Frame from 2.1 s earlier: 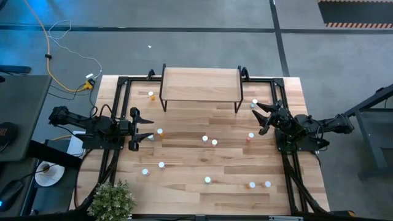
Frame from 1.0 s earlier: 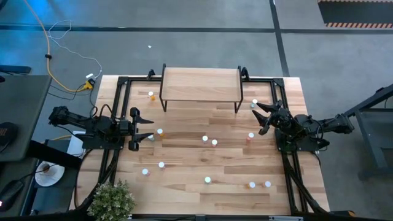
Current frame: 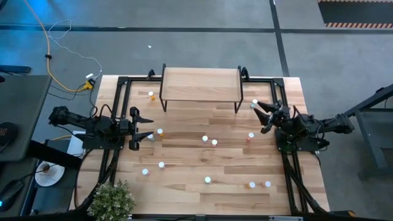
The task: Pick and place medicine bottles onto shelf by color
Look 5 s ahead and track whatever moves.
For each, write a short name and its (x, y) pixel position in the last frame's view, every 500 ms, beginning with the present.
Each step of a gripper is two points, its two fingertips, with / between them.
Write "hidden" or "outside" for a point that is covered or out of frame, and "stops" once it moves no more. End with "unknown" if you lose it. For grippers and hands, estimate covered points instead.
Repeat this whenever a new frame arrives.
robot's right gripper: (254, 108)/(257, 103) (255, 107)/(257, 102) (251, 110)/(254, 106) (249, 126)/(254, 124) (249, 131)/(255, 130) (249, 135)/(255, 134) (247, 136)/(254, 134) (248, 136)/(253, 134) (248, 136)/(252, 135) (239, 132)/(242, 131) (233, 109)/(236, 107)

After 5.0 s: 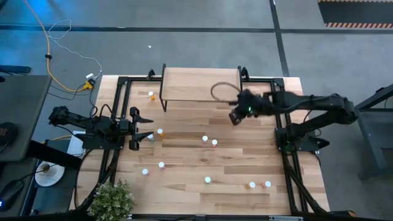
robot's right gripper: (233, 109)/(236, 107) (239, 77)/(242, 75) (233, 74)/(236, 72) (231, 74)/(234, 72) stops

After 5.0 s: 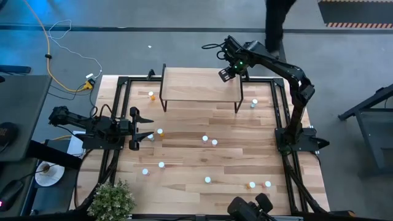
robot's right gripper: (230, 76)/(234, 74) (230, 76)/(234, 74) (230, 76)/(234, 74) (230, 76)/(235, 73) (230, 74)/(236, 71) (229, 68)/(235, 64) (228, 60)/(234, 56) (227, 75)/(233, 69) (229, 83)/(234, 76) (243, 94)/(250, 87) (244, 110)/(250, 104)

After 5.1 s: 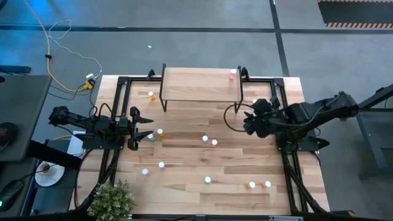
robot's left gripper: (154, 122)/(153, 132) (150, 118)/(149, 128) (155, 116)/(155, 126) (161, 121)/(164, 129) (161, 125)/(162, 134) (160, 126)/(161, 135) (159, 127)/(161, 135) (160, 127)/(161, 136) (160, 129)/(162, 135) (160, 130)/(161, 134) (165, 131)/(166, 136)
robot's right gripper: (245, 112)/(251, 106) (246, 116)/(252, 111) (245, 117)/(251, 111) (244, 117)/(251, 112) (243, 118)/(250, 113) stops

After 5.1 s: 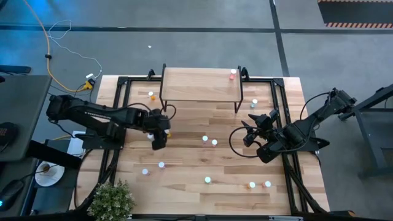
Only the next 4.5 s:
orange medicine bottle with white cap: (168, 133) (172, 113) (173, 82) (173, 59) hidden hidden hidden hidden hidden hidden
robot's left gripper: (167, 130)/(167, 134) (172, 109)/(173, 114) (171, 77)/(172, 82) (170, 55)/(172, 60) (172, 65)/(174, 69) (174, 72)/(176, 76) stops

